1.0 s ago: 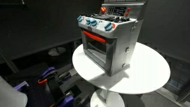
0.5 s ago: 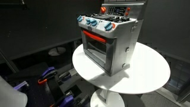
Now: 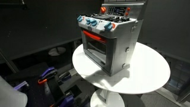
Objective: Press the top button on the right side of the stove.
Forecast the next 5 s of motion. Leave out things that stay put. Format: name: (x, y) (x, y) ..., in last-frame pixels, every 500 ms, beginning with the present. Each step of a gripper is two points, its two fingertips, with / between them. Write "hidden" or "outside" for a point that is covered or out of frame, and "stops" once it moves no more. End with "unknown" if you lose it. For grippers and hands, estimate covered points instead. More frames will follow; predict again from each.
black robot gripper: outside outside outside outside (126, 2)/(143, 0) (127, 4)/(143, 3) (127, 7)/(142, 6) (127, 8)/(141, 7) (127, 8)/(141, 7) (128, 8)/(143, 7) (127, 10)/(142, 9)

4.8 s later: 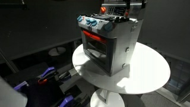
black robot gripper: (128, 9)/(143, 8) (126, 10)/(141, 10) (126, 10)/(141, 10) (126, 10)/(141, 10) (126, 10)/(141, 10) (127, 10)/(142, 10) (128, 10)/(142, 10) (127, 10)/(142, 9) (122, 8)/(139, 7) (114, 7)/(132, 6) (99, 9)/(118, 8)

